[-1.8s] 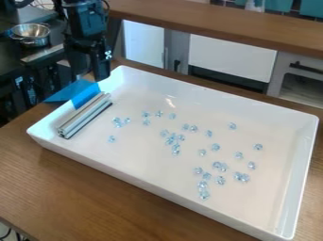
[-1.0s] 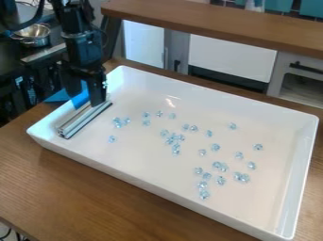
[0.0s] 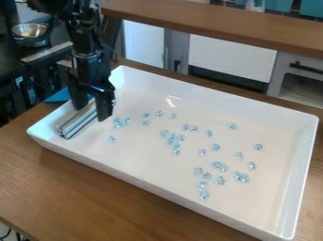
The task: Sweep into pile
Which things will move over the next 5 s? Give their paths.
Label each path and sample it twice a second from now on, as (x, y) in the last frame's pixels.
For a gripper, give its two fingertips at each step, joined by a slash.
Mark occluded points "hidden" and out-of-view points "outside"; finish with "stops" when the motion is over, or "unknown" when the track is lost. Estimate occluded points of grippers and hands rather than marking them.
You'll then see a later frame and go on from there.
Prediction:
silver aluminium bar: (85, 115) (85, 115) (85, 115) (85, 115) (85, 115) (85, 115) (91, 117) (112, 125) (142, 137) (186, 156) (218, 170)
light blue crystal beads: (191, 147) (191, 147) (191, 147) (191, 147) (191, 147) (191, 147) (191, 147) (192, 148) (198, 151) (211, 157) (228, 165)
black robot gripper: (80, 109)/(103, 120) (86, 110)/(97, 115) (84, 106)/(102, 115) (79, 102)/(102, 115) (75, 104)/(99, 117) (76, 109)/(92, 117) (81, 111)/(95, 118) (102, 119)/(116, 124) (133, 131)/(148, 135) (176, 149)/(193, 153) (206, 161)/(225, 166)

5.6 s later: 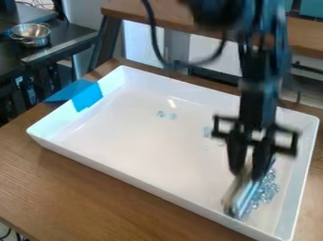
silver aluminium bar: (250, 184) (206, 86) (145, 67) (130, 90) (139, 114) (141, 117) (182, 127) (209, 127) (220, 130) (231, 137) (250, 158)
light blue crystal beads: (246, 175) (246, 175) (246, 175) (246, 175) (246, 175) (247, 173) (249, 174) (251, 174) (253, 175) (255, 177) (261, 184)
black robot gripper: (236, 173)/(257, 179) (193, 80)/(212, 79) (134, 62)/(150, 63) (120, 84)/(134, 86) (129, 108)/(143, 111) (132, 111)/(146, 116) (172, 120)/(187, 123) (200, 121)/(215, 124) (211, 123)/(227, 127) (222, 129)/(237, 135) (242, 148)/(257, 157)

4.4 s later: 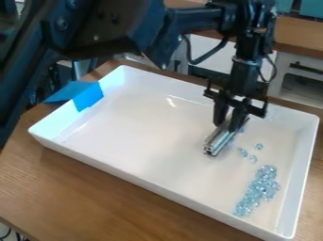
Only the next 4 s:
silver aluminium bar: (227, 133) (246, 154) (257, 169) (246, 163) (183, 110) (141, 87) (130, 96) (122, 109) (118, 117)
light blue crystal beads: (254, 175) (260, 182) (263, 188) stops
black robot gripper: (218, 125)/(233, 130) (238, 144)/(253, 152) (248, 158)/(263, 168) (234, 155)/(249, 161) (171, 104)/(184, 107) (130, 83)/(142, 86) (116, 88)/(133, 94) (105, 96)/(127, 104) (98, 100)/(123, 110)

